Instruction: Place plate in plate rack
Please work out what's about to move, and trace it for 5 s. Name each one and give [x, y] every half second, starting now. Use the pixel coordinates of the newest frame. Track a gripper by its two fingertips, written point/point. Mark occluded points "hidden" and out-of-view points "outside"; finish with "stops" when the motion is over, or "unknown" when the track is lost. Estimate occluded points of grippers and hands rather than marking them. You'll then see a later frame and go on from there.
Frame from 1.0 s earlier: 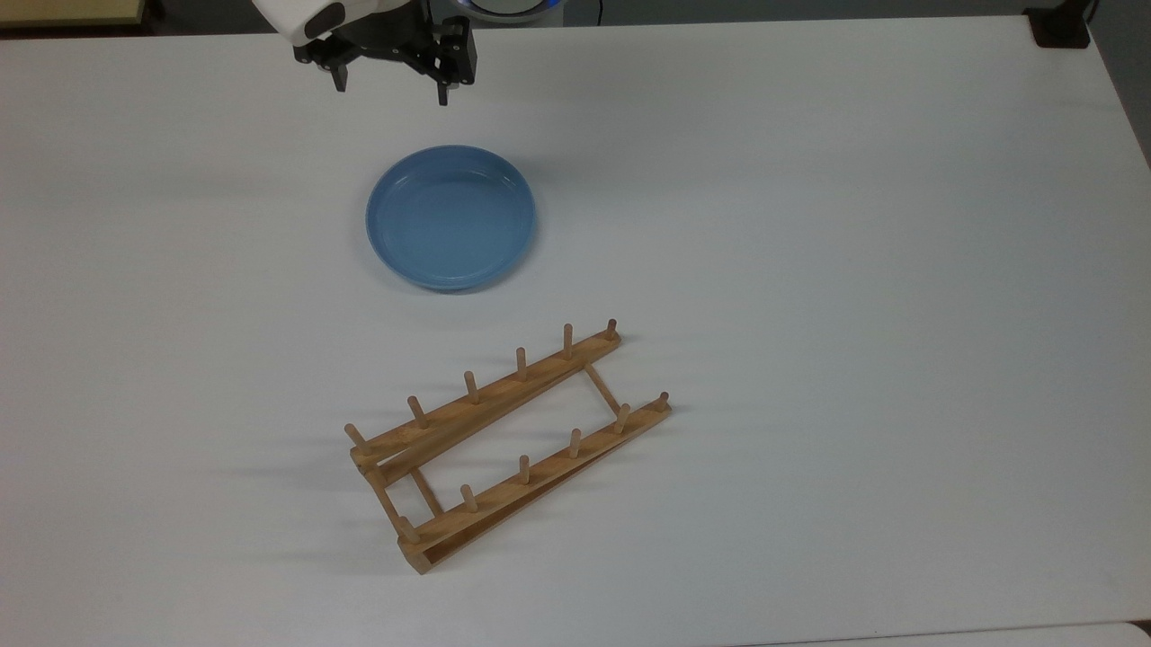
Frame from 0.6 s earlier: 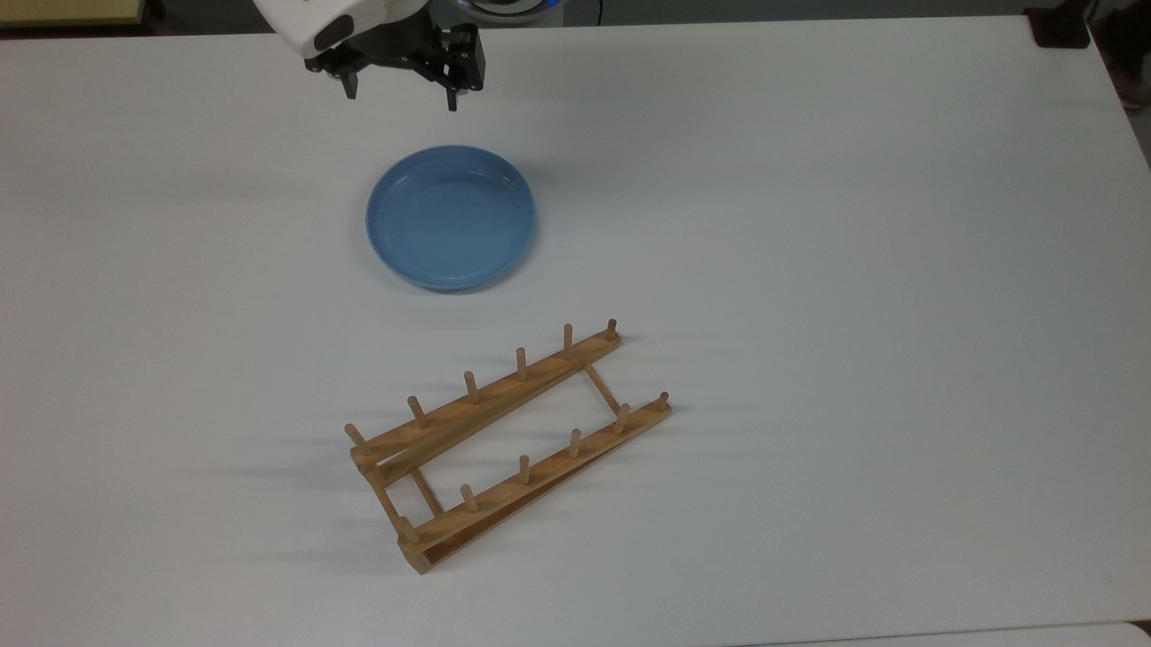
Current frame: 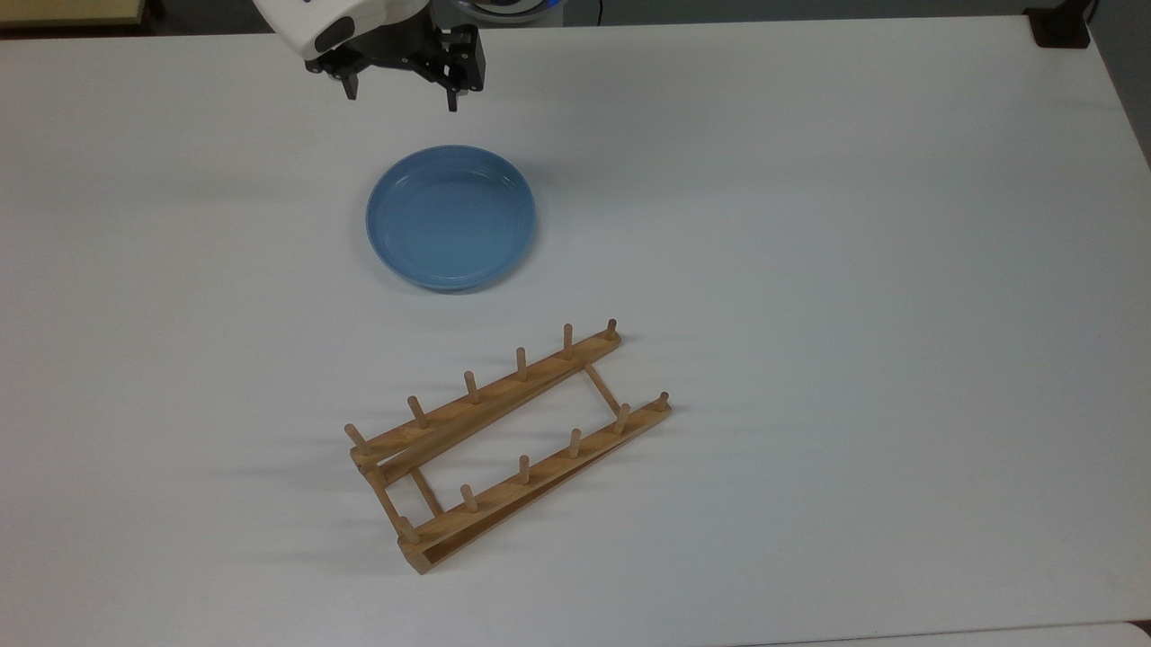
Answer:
blue plate: [451, 217] [451, 217] [451, 217] [451, 217] [451, 217] [451, 217] [464, 238] [466, 244] [380, 224] [336, 260] [344, 327]
gripper: [359, 92]/[451, 103] [363, 93]/[455, 103] [374, 125]/[460, 129] [345, 172]/[417, 161] [354, 213]/[403, 203] [345, 242]/[387, 232] [377, 255]/[389, 253] [390, 257]/[393, 256] [271, 197]/[276, 196] [231, 211]/[236, 212] [252, 240]/[258, 243]

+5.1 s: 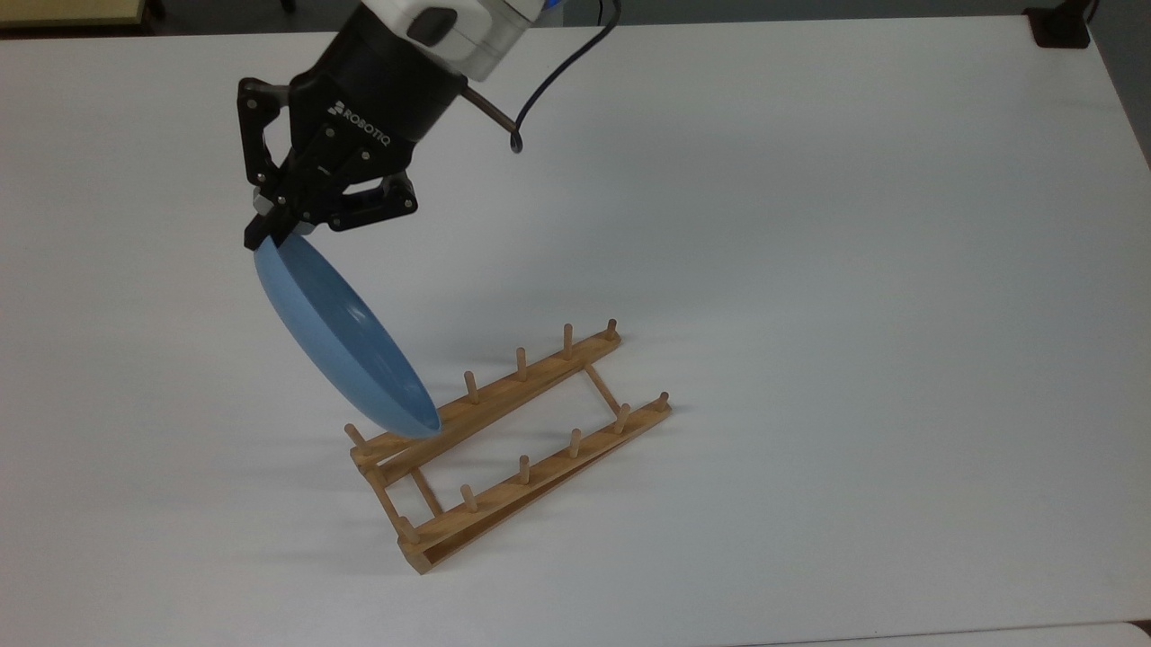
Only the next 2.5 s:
blue plate: [345, 334] [421, 381] [453, 406] [471, 426] stops
gripper: [252, 244]/[257, 247] [339, 308]/[344, 311] [379, 343]/[384, 345] [397, 359]/[420, 370] [433, 325]/[530, 377] [493, 211]/[588, 241]

